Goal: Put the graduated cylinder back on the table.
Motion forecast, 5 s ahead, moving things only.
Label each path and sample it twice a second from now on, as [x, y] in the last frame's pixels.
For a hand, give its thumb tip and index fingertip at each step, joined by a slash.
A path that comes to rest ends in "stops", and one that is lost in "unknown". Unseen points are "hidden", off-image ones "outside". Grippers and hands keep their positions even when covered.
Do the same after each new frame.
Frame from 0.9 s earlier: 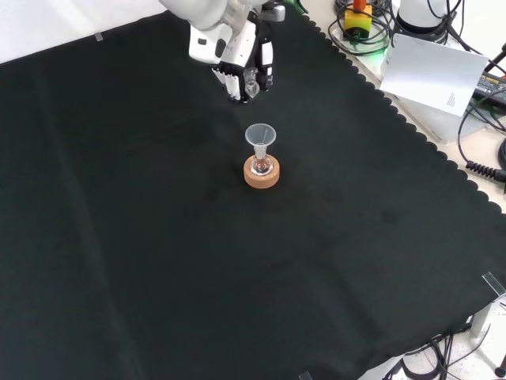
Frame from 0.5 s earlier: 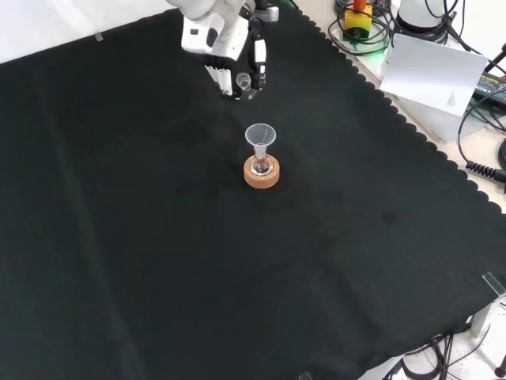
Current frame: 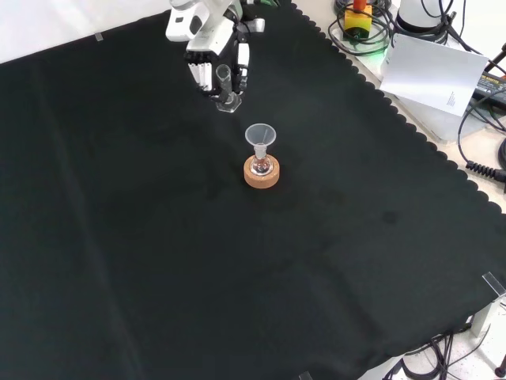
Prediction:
clear glass graduated cylinder: [226, 88] [216, 99] [209, 107] [206, 114] [204, 121] [204, 124] stops
white and black robot hand: [239, 91]/[217, 97] [228, 103]/[206, 108] [220, 111]/[199, 116] [216, 120]/[197, 124] [214, 127]/[195, 131] [213, 131]/[195, 135] stops

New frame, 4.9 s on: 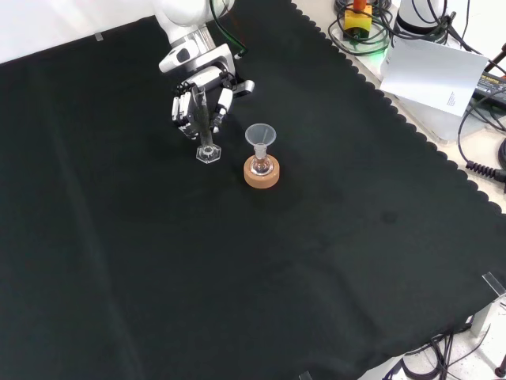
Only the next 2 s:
white and black robot hand: [214, 131]/[193, 137] [218, 128]/[186, 135] [220, 124]/[176, 132] [219, 111]/[166, 116] [219, 82]/[163, 82]

